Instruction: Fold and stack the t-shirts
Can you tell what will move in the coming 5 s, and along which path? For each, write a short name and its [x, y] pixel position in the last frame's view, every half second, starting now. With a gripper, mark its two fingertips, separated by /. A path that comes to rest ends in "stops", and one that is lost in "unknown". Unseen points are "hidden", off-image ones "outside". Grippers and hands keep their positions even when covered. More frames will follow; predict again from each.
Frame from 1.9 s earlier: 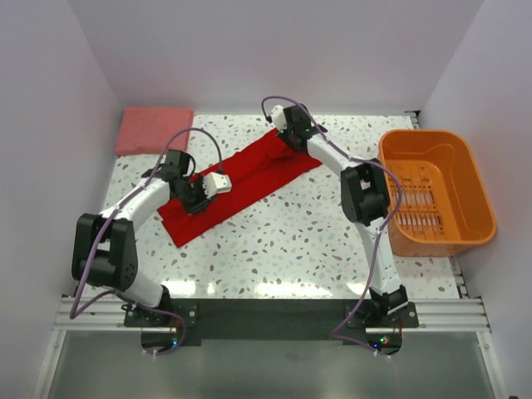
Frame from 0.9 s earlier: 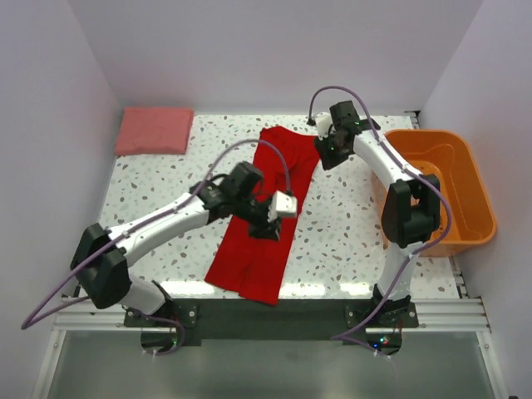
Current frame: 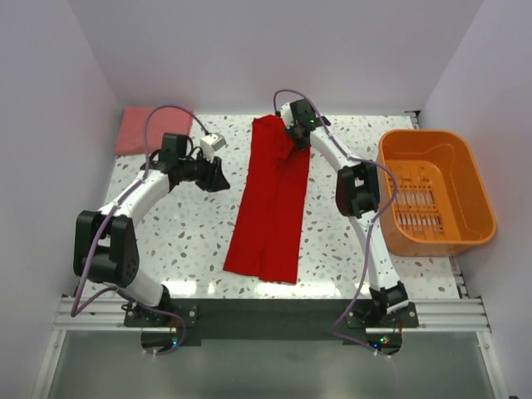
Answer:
red t-shirt: [272, 200] [272, 200] [272, 200] [272, 200] [272, 200] [272, 200] [272, 200] [272, 200] [272, 200] [273, 192] [274, 188]
robot's left gripper: [226, 183]/[230, 186] [221, 168]/[225, 174] [220, 180]/[225, 186] [219, 182]/[224, 187] [219, 182]/[224, 187] [220, 184]/[224, 189] [219, 185]/[224, 190] [219, 186]/[224, 191] [220, 187]/[225, 192] [220, 190]/[225, 195] [222, 198]/[225, 206]
robot's right gripper: [302, 144]/[303, 143] [293, 120]/[300, 115] [283, 158]/[293, 154] [279, 160]/[290, 159] [280, 157]/[285, 157] [294, 156]/[294, 156] [301, 164]/[301, 164] [299, 165]/[302, 164] [287, 144]/[288, 144] [285, 153]/[286, 153] [287, 155]/[298, 150]

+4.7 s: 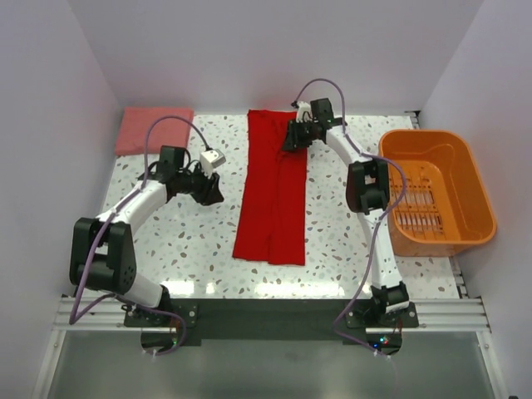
red t-shirt: [274, 188] [274, 188] [274, 188] [274, 188] [274, 189] [274, 190] [275, 188] [275, 182] [275, 175] stops
robot's left gripper: [219, 194]/[224, 199] [230, 220]/[231, 232] [235, 258]/[231, 269] [239, 254]/[234, 265] [242, 248]/[237, 260] [241, 254]/[241, 254] [245, 265]/[245, 265] [246, 217]/[246, 217] [250, 180]/[250, 180] [250, 174]/[249, 177] [234, 163]/[234, 173]
robot's right gripper: [282, 148]/[287, 148] [297, 166]/[308, 154] [306, 267]/[307, 250] [301, 269]/[299, 252] [301, 267]/[298, 255] [298, 257]/[298, 257] [299, 265]/[299, 265] [301, 220]/[301, 220] [299, 183]/[299, 183] [298, 177]/[298, 176] [312, 180]/[312, 170]

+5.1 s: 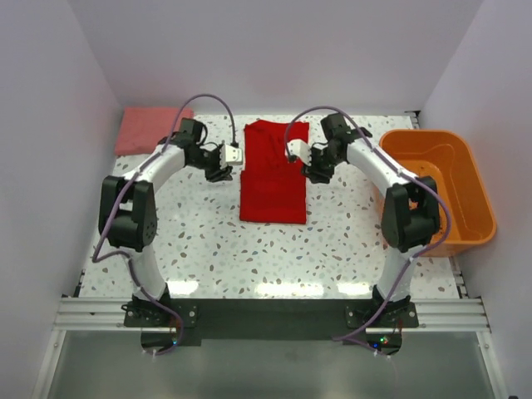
red t-shirt: [274, 172] [274, 172] [274, 172] [275, 170] [275, 176] [272, 213] [275, 218] [273, 206] [271, 200] [269, 197] [266, 196]
robot's left gripper: [233, 170]/[233, 179] [244, 217]/[242, 228] [244, 216]/[242, 226] [243, 213]/[243, 213] [242, 208]/[242, 208] [238, 238]/[238, 238] [243, 206]/[243, 206] [246, 181]/[246, 181] [241, 179]/[241, 179] [241, 178]/[241, 178] [230, 162]/[235, 165]
robot's right gripper: [311, 183]/[312, 172] [301, 229]/[300, 218] [299, 228]/[298, 220] [298, 217]/[298, 217] [303, 210]/[303, 210] [310, 238]/[310, 238] [305, 209]/[305, 209] [297, 174]/[297, 174] [294, 174]/[294, 174] [291, 177]/[291, 175] [291, 169]/[298, 161]

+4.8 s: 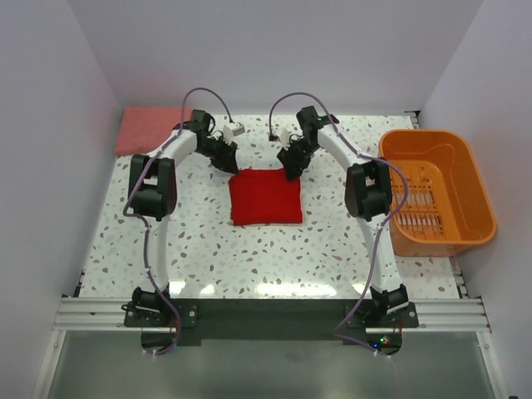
red t-shirt: [266, 196] [266, 196] [266, 196] [267, 196] [269, 197] [272, 196] [271, 196] [269, 196] [264, 201] [259, 201] [244, 175]
robot's left gripper: [237, 170]/[239, 172] [232, 165]/[237, 169] [254, 222]/[257, 222] [234, 219]/[237, 218] [165, 151]/[190, 157] [159, 171]/[181, 163] [169, 196]/[189, 187] [206, 208]/[219, 196] [233, 205]/[242, 190] [242, 196]/[245, 189] [238, 160]/[238, 160]
robot's right gripper: [288, 179]/[291, 172] [301, 154]/[305, 150] [287, 220]/[289, 221] [299, 216]/[302, 217] [261, 203]/[267, 193] [244, 231]/[248, 219] [244, 226]/[244, 226] [242, 219]/[242, 219] [233, 211]/[233, 211] [227, 209]/[227, 209] [242, 201]/[254, 185]

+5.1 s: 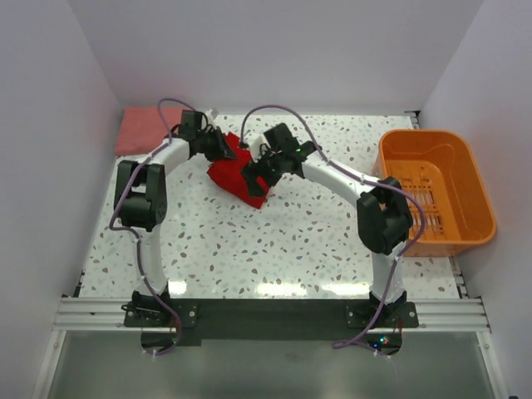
red t-shirt: [242, 170] [211, 145] [190, 125] [181, 113] [179, 109] [177, 106] [169, 115] [163, 116] [155, 125] stops
robot's left gripper: [235, 156]/[235, 156] [199, 122]/[199, 122] [186, 110]/[187, 110] [181, 97]/[181, 98] [178, 91]/[179, 91] [174, 91]/[175, 91] [166, 101]/[166, 102] [151, 102]/[152, 102] [128, 96]/[146, 102] [106, 81]/[135, 87] [164, 94]/[192, 106]
robot's right gripper: [248, 195]/[262, 179] [265, 190]/[280, 172] [267, 192]/[282, 174] [266, 191]/[282, 173] [266, 191]/[282, 173] [266, 192]/[282, 175] [265, 190]/[281, 172] [264, 188]/[280, 171] [263, 186]/[279, 169] [264, 182]/[281, 166] [321, 146]/[346, 135]

